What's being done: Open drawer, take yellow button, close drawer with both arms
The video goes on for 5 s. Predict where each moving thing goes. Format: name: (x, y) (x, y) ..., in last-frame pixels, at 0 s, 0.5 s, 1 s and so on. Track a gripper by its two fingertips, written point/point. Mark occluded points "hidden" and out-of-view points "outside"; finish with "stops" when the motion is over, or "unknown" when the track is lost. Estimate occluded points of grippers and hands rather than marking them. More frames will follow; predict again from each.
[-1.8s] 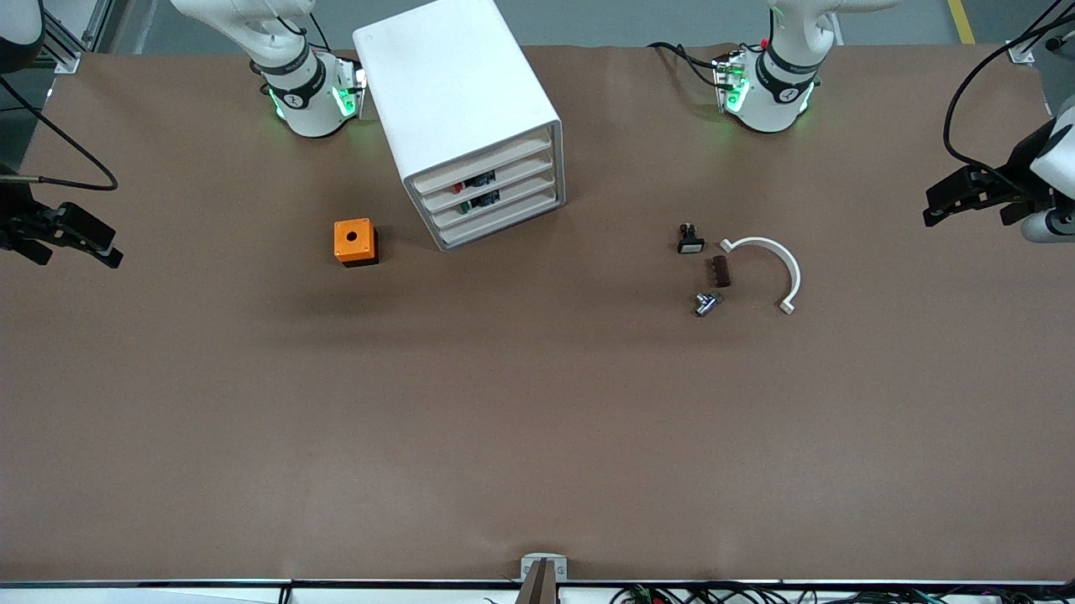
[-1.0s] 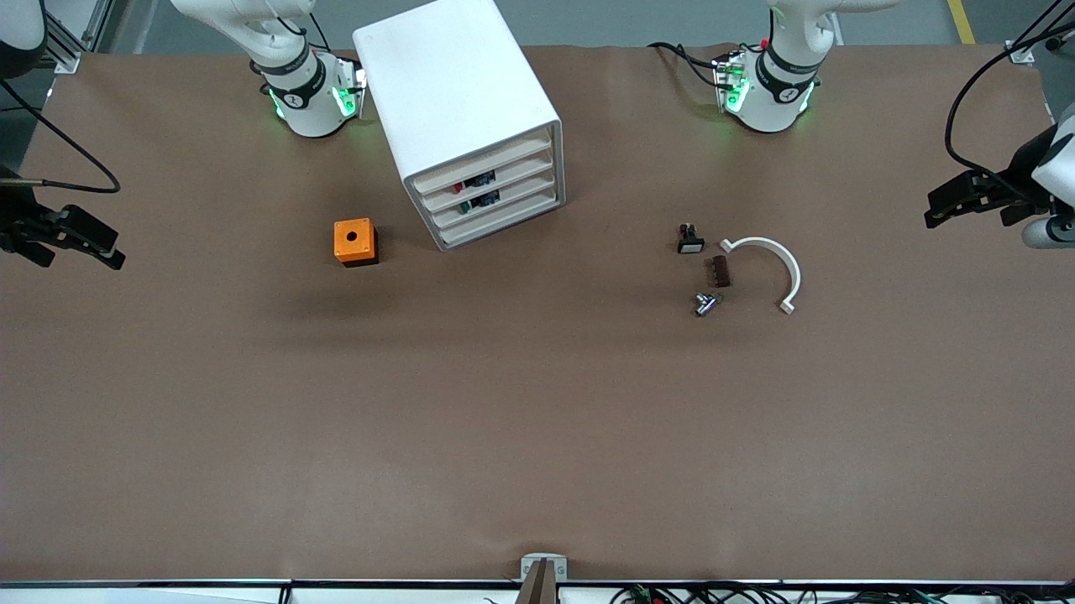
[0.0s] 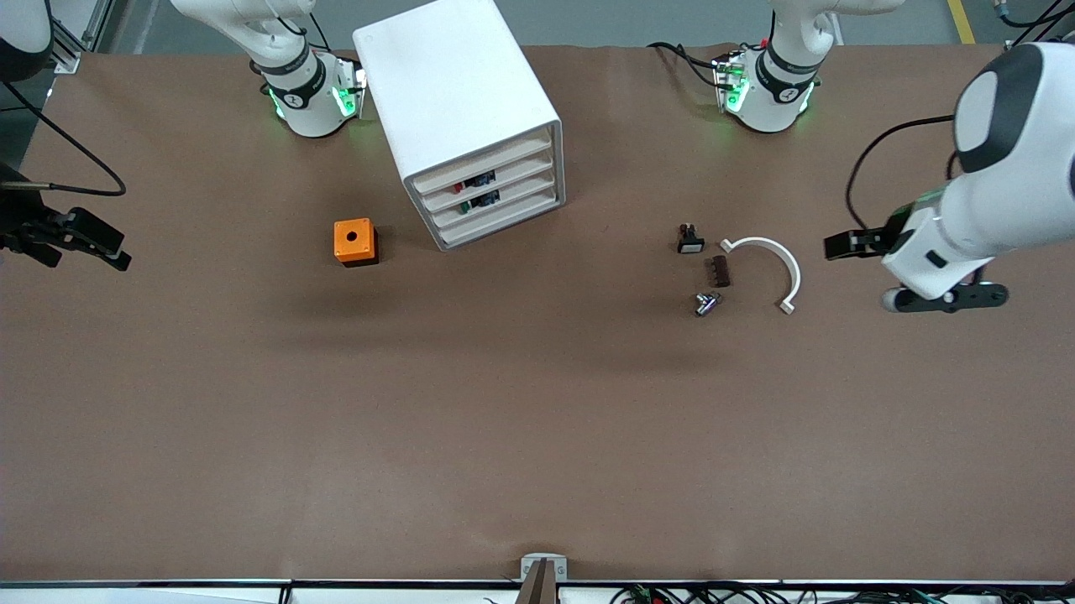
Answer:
white cabinet drawer: (457, 91) (457, 91) (457, 91) (457, 91) (457, 91) (457, 91) (457, 91) (457, 91) (457, 91) (461, 100) (480, 143)
robot's left gripper: (833, 255)/(893, 250) (709, 259)/(756, 233) (634, 256)/(661, 211) (594, 247)/(607, 205) (561, 212)/(568, 178) (537, 180)/(541, 159) (528, 164)/(530, 144) (520, 145)/(521, 135) (518, 140)/(519, 135) (520, 145)/(521, 140) (538, 187)/(539, 182)
robot's right gripper: (60, 261)/(125, 265) (61, 262)/(125, 265) (60, 263)/(125, 265) (60, 263)/(124, 265) (59, 263)/(124, 266) (59, 263)/(124, 265) (59, 263)/(124, 265) (59, 263)/(124, 265) (60, 263)/(124, 265) (68, 263)/(132, 265) (89, 251)/(149, 262)

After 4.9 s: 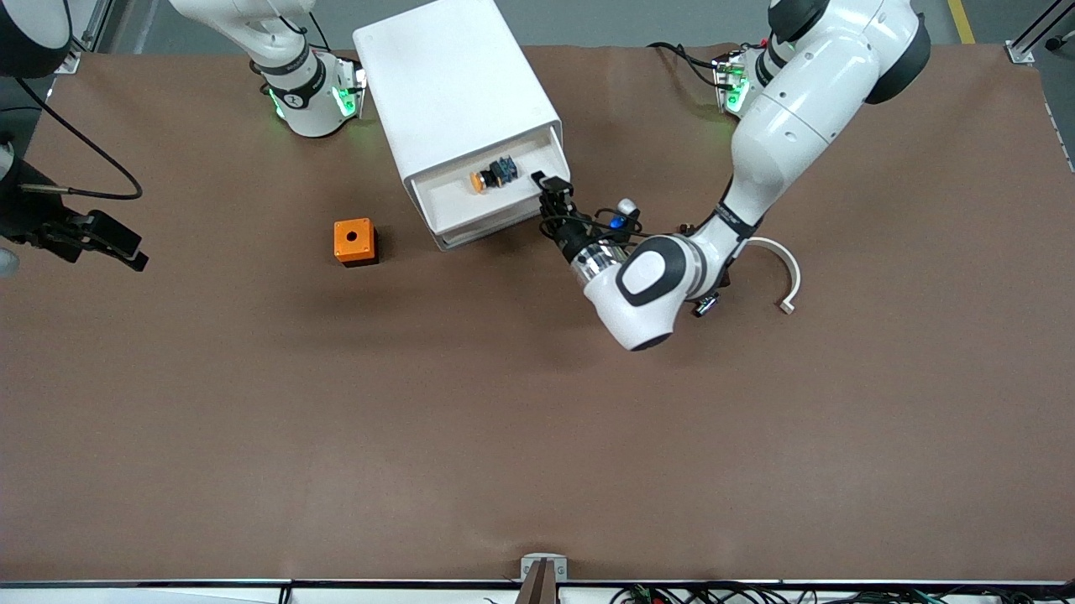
white cabinet drawer: (479, 139) (486, 156) (494, 171) stops
yellow push button: (494, 174) (502, 191) (511, 206) (511, 206) (511, 206) (511, 206) (511, 206) (511, 206) (502, 210) (460, 225) (351, 256)
robot's left gripper: (533, 177)/(533, 172) (553, 212)/(554, 205) (551, 236)/(554, 210) (557, 268)/(576, 225) (575, 289)/(607, 247) (598, 326)/(633, 289) (593, 336)/(633, 305) (593, 339)/(635, 310) (573, 332)/(616, 305) (558, 319)/(603, 293) (535, 295)/(582, 274)
robot's right gripper: (79, 257)/(141, 265) (143, 226)/(194, 250) (265, 192)/(305, 231) (365, 176)/(398, 220) (432, 171)/(464, 212) (476, 178)/(505, 216) (494, 182)/(520, 218) (498, 195)/(519, 222) (500, 207)/(512, 222) (458, 218)/(472, 235) (354, 249)/(372, 264)

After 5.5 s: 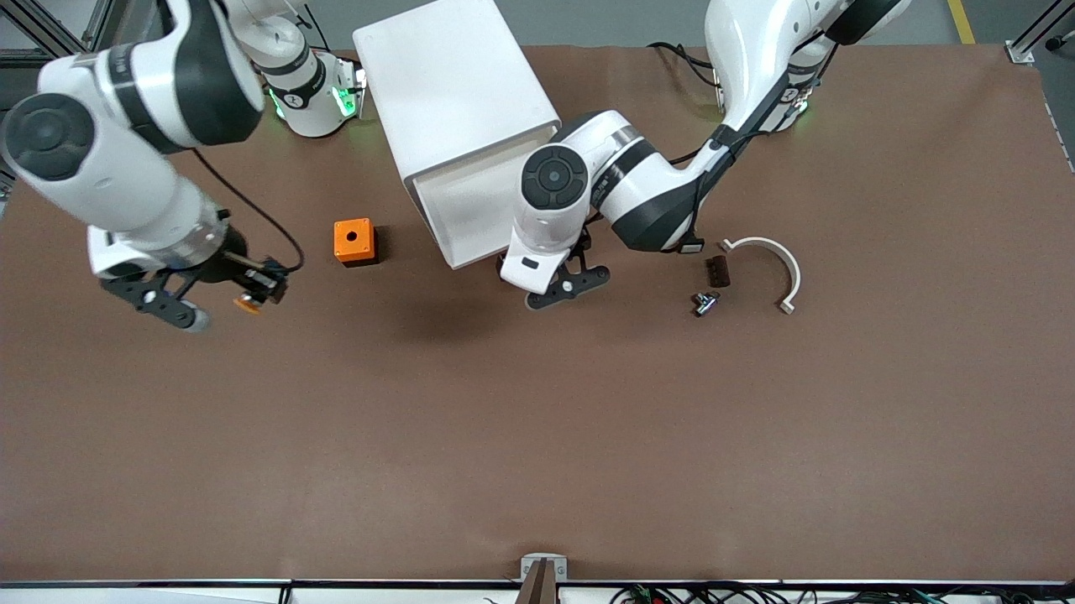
white cabinet drawer: (494, 171) (492, 167) (481, 145) (471, 124) (465, 109) (460, 99) (460, 96) stops
yellow push button: (257, 292) (189, 334) (177, 363) (181, 378) (192, 380) (205, 379) stops
robot's left gripper: (517, 274)/(564, 256) (502, 256)/(550, 240) (487, 233)/(534, 217) (475, 211)/(520, 195) (465, 192)/(510, 175) (462, 184)/(506, 167) (462, 186)/(505, 168) (481, 217)/(527, 203) (554, 243)/(605, 248) (699, 244)/(753, 242) (780, 254)/(832, 244)
robot's right gripper: (254, 287)/(276, 297) (183, 329)/(207, 333) (175, 361)/(198, 361) (170, 383)/(192, 381) (185, 384)/(205, 382) (195, 383)/(216, 381) (175, 387)/(222, 382) (156, 364)/(208, 361) (146, 319)/(201, 322) (109, 277)/(169, 281) (78, 261)/(142, 265)

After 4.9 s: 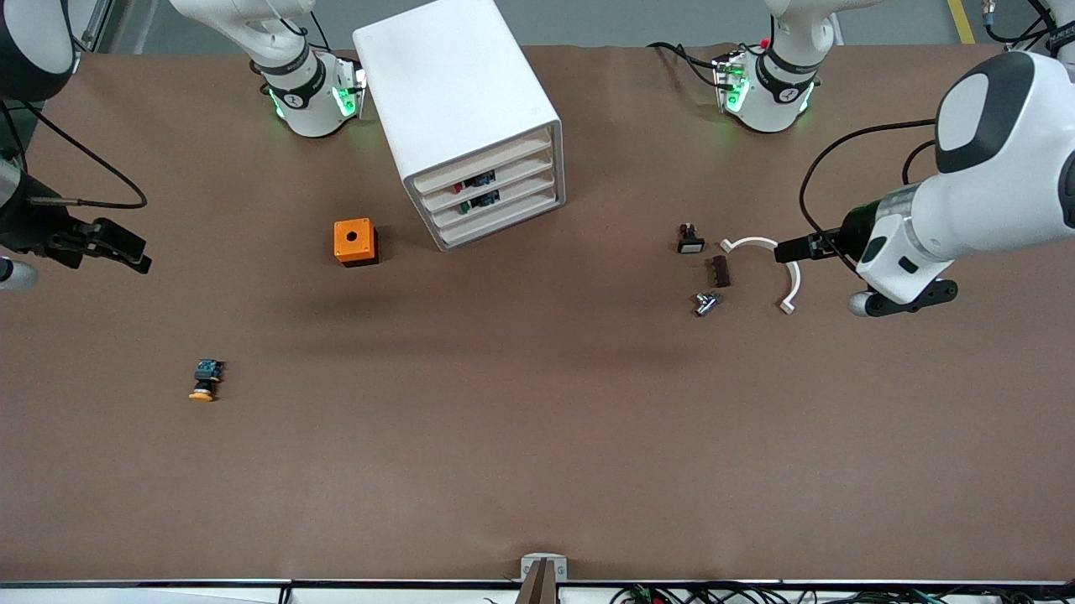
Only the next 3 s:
robot's left gripper: (777, 256)/(829, 246) (820, 251)/(876, 245) (884, 213)/(944, 213) (889, 220)/(951, 220) (886, 228)/(950, 229) (905, 232)/(973, 233) (923, 222)/(995, 223)
robot's right gripper: (82, 262)/(145, 267) (76, 255)/(140, 260) (73, 254)/(137, 259) (63, 255)/(129, 260) (48, 245)/(115, 250) (40, 238)/(109, 243) (42, 237)/(110, 242)

